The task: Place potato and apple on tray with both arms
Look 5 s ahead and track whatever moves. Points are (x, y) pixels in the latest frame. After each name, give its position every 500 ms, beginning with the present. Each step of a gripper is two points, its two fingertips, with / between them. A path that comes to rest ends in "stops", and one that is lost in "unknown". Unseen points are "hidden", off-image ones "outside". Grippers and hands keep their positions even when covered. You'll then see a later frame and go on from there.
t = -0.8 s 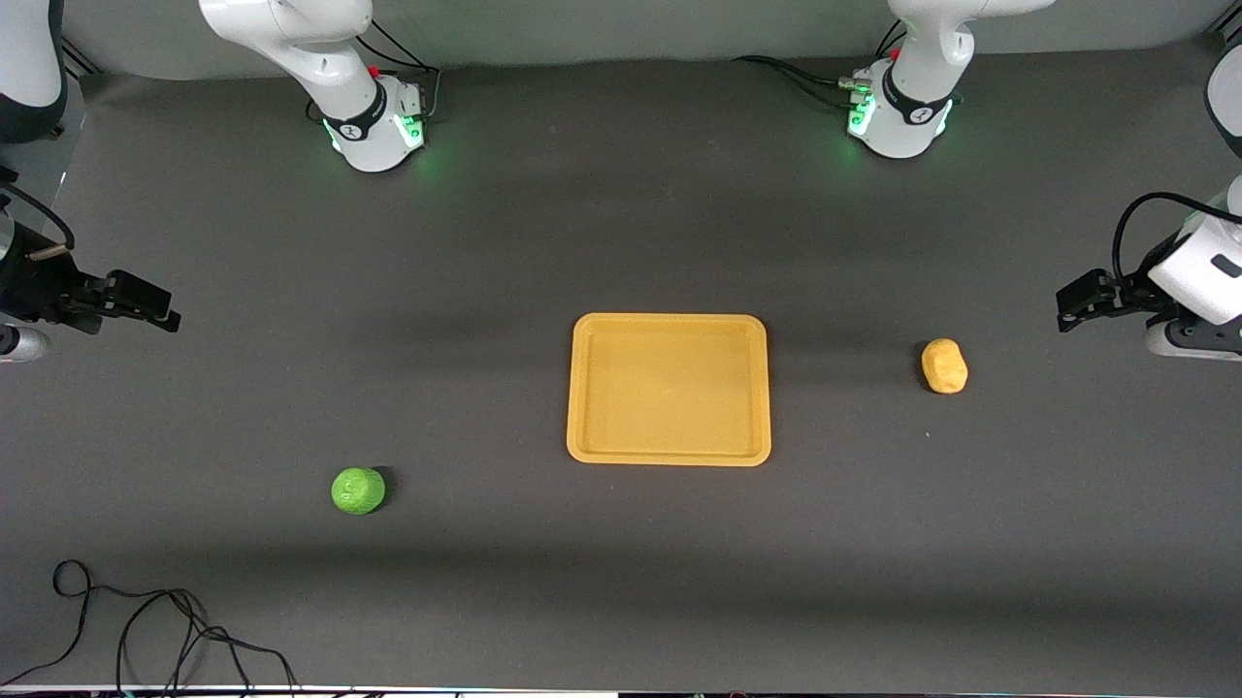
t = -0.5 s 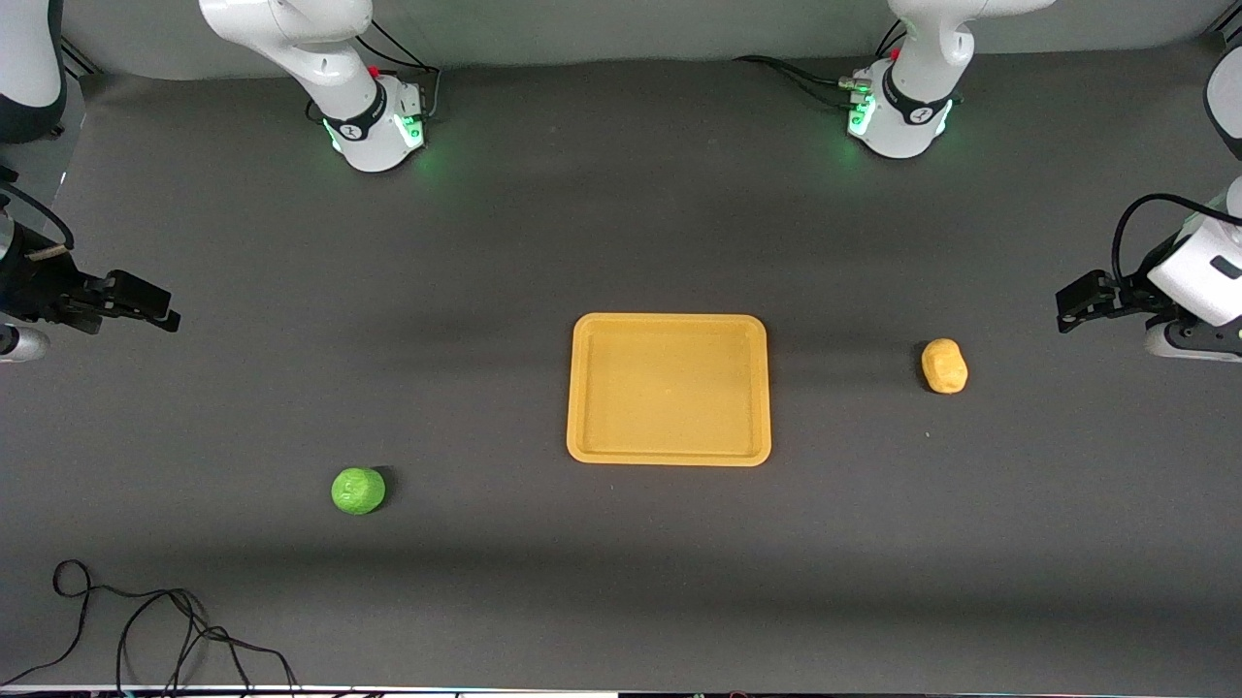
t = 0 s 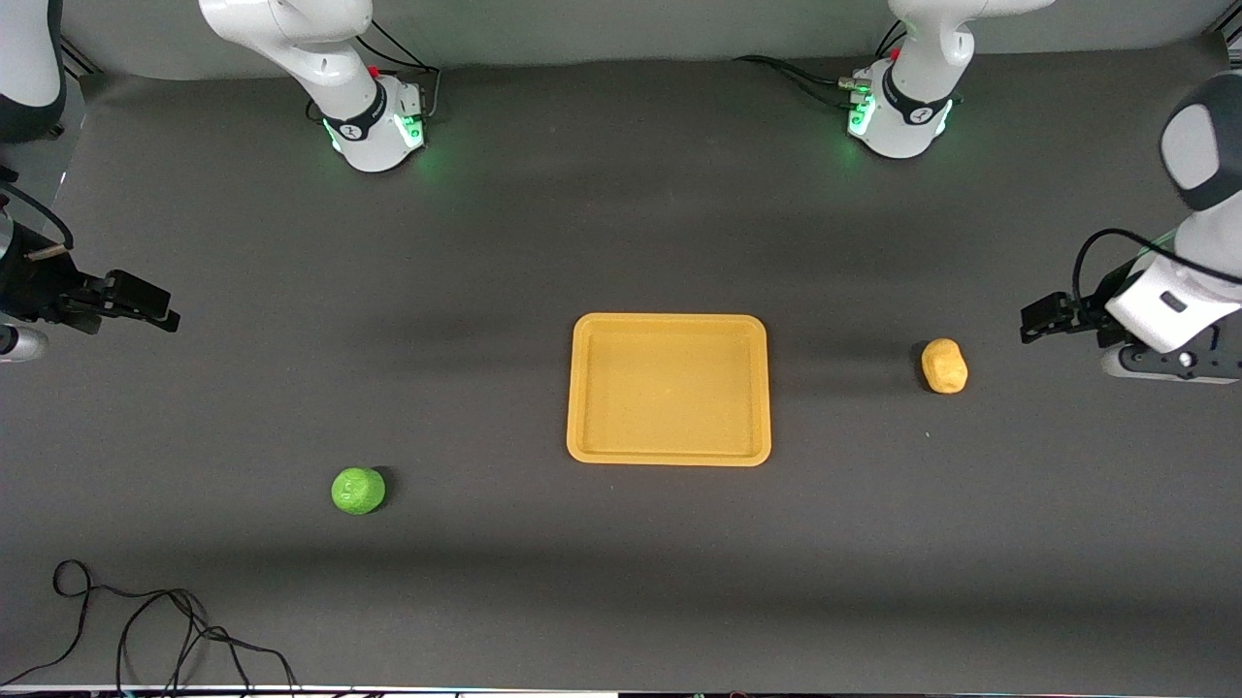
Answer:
yellow potato: (943, 366) (943, 366) (931, 361) hidden hidden hidden (724, 376) stops
green apple: (357, 491) (357, 491) (357, 491) (357, 491) (357, 491) (357, 491) (357, 491) (338, 483) (302, 469) (342, 396) (525, 330)
robot's left gripper: (1025, 337)/(1096, 341) (929, 363)/(982, 368) (908, 365)/(947, 370) (890, 366)/(928, 368) (741, 370)/(779, 372) (718, 377)/(754, 379) (710, 377)/(762, 380) (791, 363)/(853, 363) (951, 321)/(1025, 324) (1054, 256)/(1138, 264) (1035, 281)/(1114, 290)
robot's right gripper: (101, 327)/(173, 325) (104, 329)/(175, 328) (135, 344)/(207, 339) (169, 416)/(243, 407) (240, 464)/(304, 457) (296, 495)/(352, 490) (326, 487)/(377, 484) (337, 496)/(373, 494) (294, 486)/(335, 482) (270, 396)/(319, 390) (513, 320)/(562, 323)

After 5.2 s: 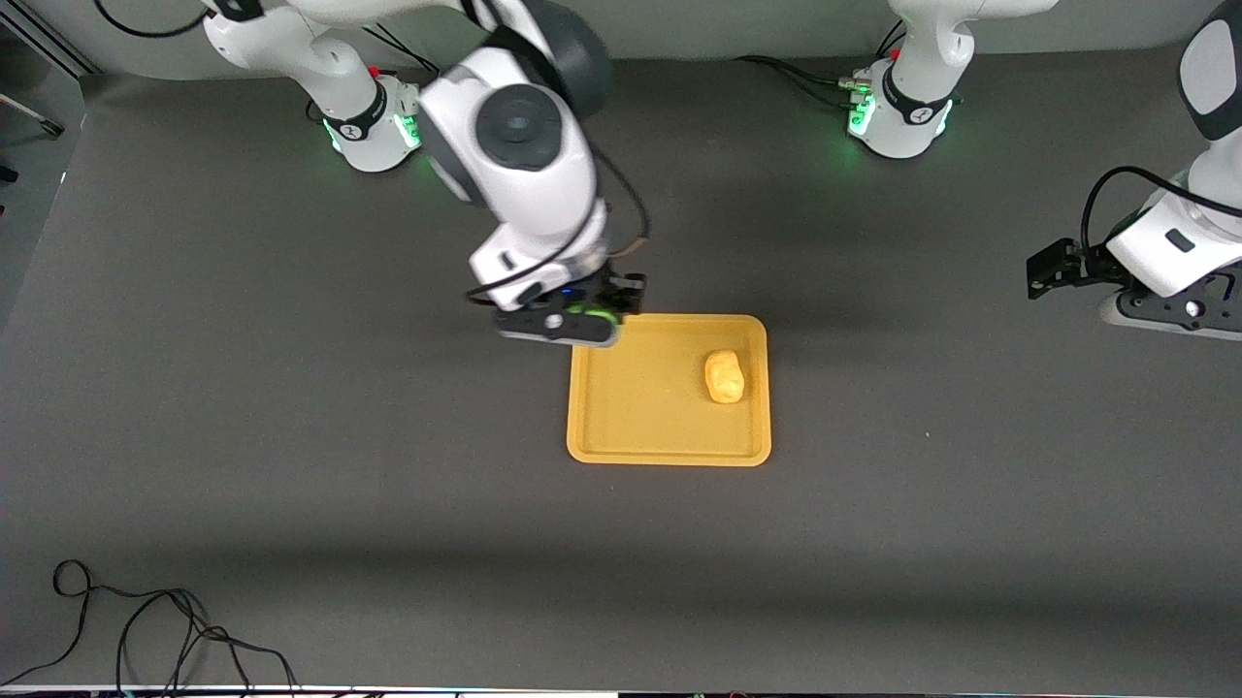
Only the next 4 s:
green apple: (600, 312) hidden hidden hidden hidden (650, 397) stops
robot's left gripper: (1034, 292)/(1113, 301) (1032, 305)/(1110, 314) (1031, 307)/(1109, 316) (1031, 307)/(1108, 316) (1026, 308)/(1102, 317) stops
robot's right gripper: (570, 313)/(618, 319) (640, 355)/(681, 363) (641, 390)/(678, 396) (632, 396)/(669, 402) (612, 379)/(668, 391) (521, 289)/(592, 304) (284, 317)/(362, 323) (123, 324)/(197, 324) (96, 323)/(169, 324)

